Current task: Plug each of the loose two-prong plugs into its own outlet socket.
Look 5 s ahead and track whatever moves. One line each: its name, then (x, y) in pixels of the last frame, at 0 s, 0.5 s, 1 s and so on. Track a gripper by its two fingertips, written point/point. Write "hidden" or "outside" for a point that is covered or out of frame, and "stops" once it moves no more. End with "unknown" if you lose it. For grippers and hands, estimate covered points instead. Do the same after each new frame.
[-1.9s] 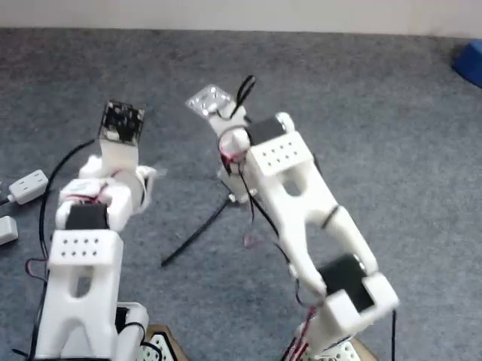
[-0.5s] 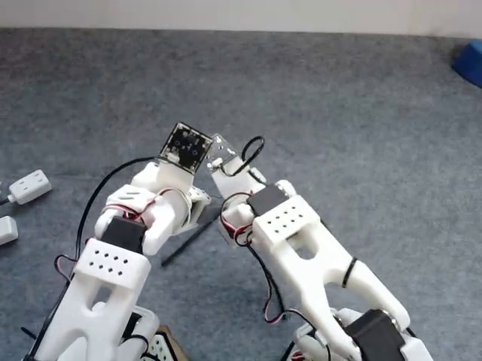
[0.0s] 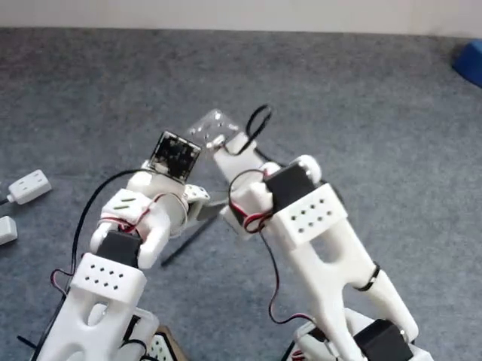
white outlet socket with straight black cord: hidden (247, 186) (247, 186) (247, 186) (247, 186) (247, 186) (247, 186) (243, 188) (223, 221) (212, 241) (209, 247)
left gripper: (173, 190)/(225, 202) (157, 180)/(212, 190) (160, 208)/(209, 220) (160, 207)/(207, 220) (185, 196)/(224, 213) (225, 179)/(254, 201) (236, 178)/(257, 205) (234, 178)/(248, 201) (216, 210)/(221, 238) (204, 230)/(208, 259) (176, 215)/(189, 244)
right gripper: (242, 231)/(255, 222) (260, 208)/(273, 201) (254, 172)/(267, 166) (265, 173)/(278, 167) (287, 178)/(301, 173) (317, 186)/(331, 184) (324, 193)/(338, 190) (324, 193)/(338, 190) (313, 199)/(328, 196) (305, 205)/(319, 201) (293, 216)/(307, 211)

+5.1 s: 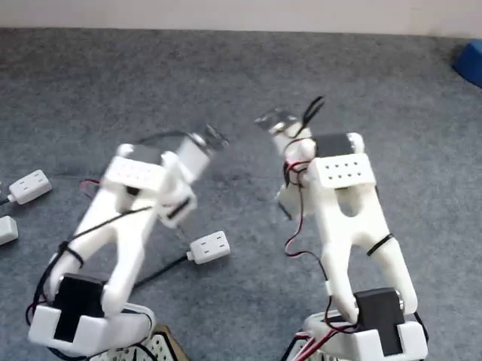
left gripper: (169, 211)/(185, 239) (111, 211)/(136, 213) (113, 213)/(138, 215) stops
right gripper: (291, 218)/(304, 213) (248, 242)/(261, 234) (236, 243)/(249, 235) (224, 244)/(237, 235) (222, 244)/(234, 235) (220, 245)/(232, 236) (218, 244)/(230, 235) (216, 241)/(228, 231) (213, 240)/(225, 231) (212, 247)/(224, 238) (217, 248)/(229, 238)

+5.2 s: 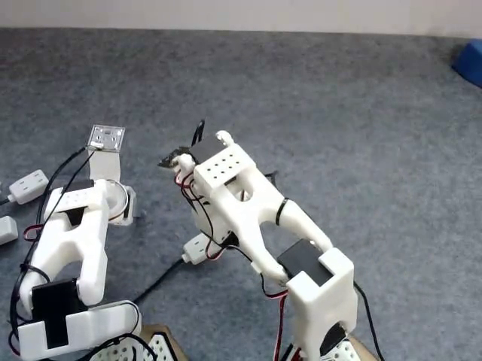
right gripper: (219, 246)/(231, 237) (215, 247)/(227, 238) (210, 248)/(222, 239) (206, 247)/(218, 237) (205, 245)/(217, 236) (201, 238)/(213, 229) (199, 235)/(211, 226) (196, 231)/(208, 222) (195, 229)/(207, 220) (204, 235)/(216, 226) (204, 231)/(216, 222)

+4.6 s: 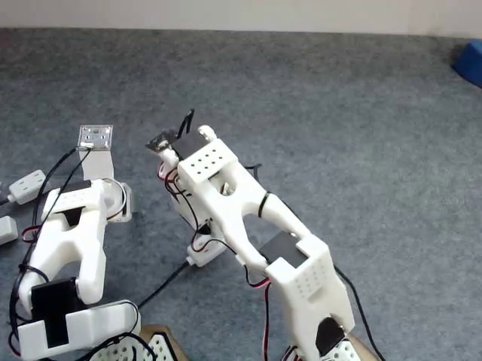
white outlet socket with straight black cord: (206, 250) (203, 242) (212, 242) (215, 242) (215, 242) (218, 244) (222, 247) (224, 248) (224, 248) (224, 251) (228, 256)
white two-prong plug with black cord: (218, 234) (215, 229) (222, 229) (224, 230) (224, 231) (231, 235) (237, 242) (239, 244) (239, 244) (241, 247) (249, 259)
left gripper: (111, 214)/(136, 214) (111, 214)/(136, 214) (111, 214)/(136, 214) (111, 214)/(136, 214) (111, 214)/(136, 214) (111, 214)/(136, 214) (124, 212)/(147, 218) (178, 206)/(194, 224) (204, 208)/(217, 229) (211, 231)/(225, 252) (220, 247)/(233, 263)
right gripper: (206, 235)/(218, 226) (203, 229)/(215, 220) (212, 232)/(224, 223) (215, 234)/(228, 225) (215, 235)/(228, 227) (221, 240)/(234, 231) (253, 209)/(271, 201) (299, 209)/(317, 206) (308, 220)/(325, 219) stops

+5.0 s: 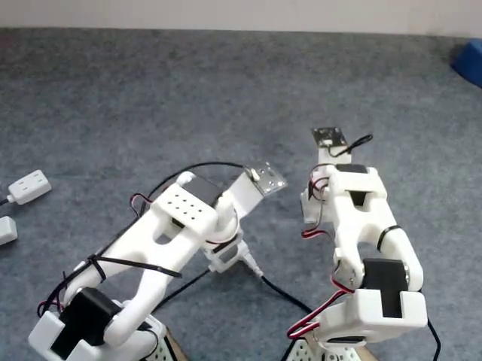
white outlet socket with straight black cord: (228, 256) (232, 261) (227, 167) (222, 74) (228, 95) stops
white two-prong plug with black cord: (249, 259) (254, 262) (251, 164) (249, 66) (246, 96) stops
white outlet socket with curved black cord: (29, 187) (29, 187) (29, 187) (29, 187) (29, 187) (29, 187) (29, 187) (29, 187) (51, 186) (104, 184) (157, 181)
left gripper: (220, 247)/(233, 263) (226, 253)/(236, 276) (219, 161)/(235, 179) (212, 69)/(233, 81) (136, 72)/(163, 77) outside outside (14, 173)/(30, 197) (42, 175)/(54, 198) (95, 172)/(103, 196) (148, 170)/(151, 195)

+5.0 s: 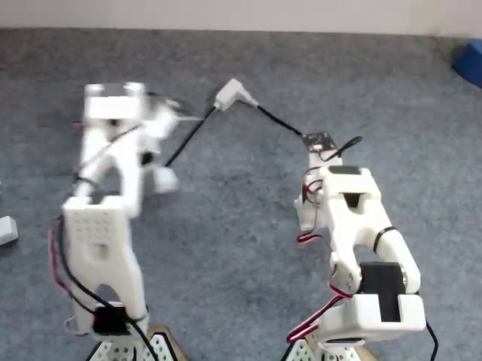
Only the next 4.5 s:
white outlet socket with curved black cord: (157, 181) (189, 211) (221, 240) stops
left gripper: (148, 170)/(151, 195) (182, 199)/(183, 225) (215, 228)/(214, 255) (212, 225)/(209, 253) (201, 216)/(199, 244) outside outside outside outside outside
right gripper: (304, 229)/(322, 227) (317, 227)/(334, 227) (329, 225)/(346, 226) (330, 225)/(347, 226) (329, 225)/(345, 226) (327, 225)/(344, 227) stops

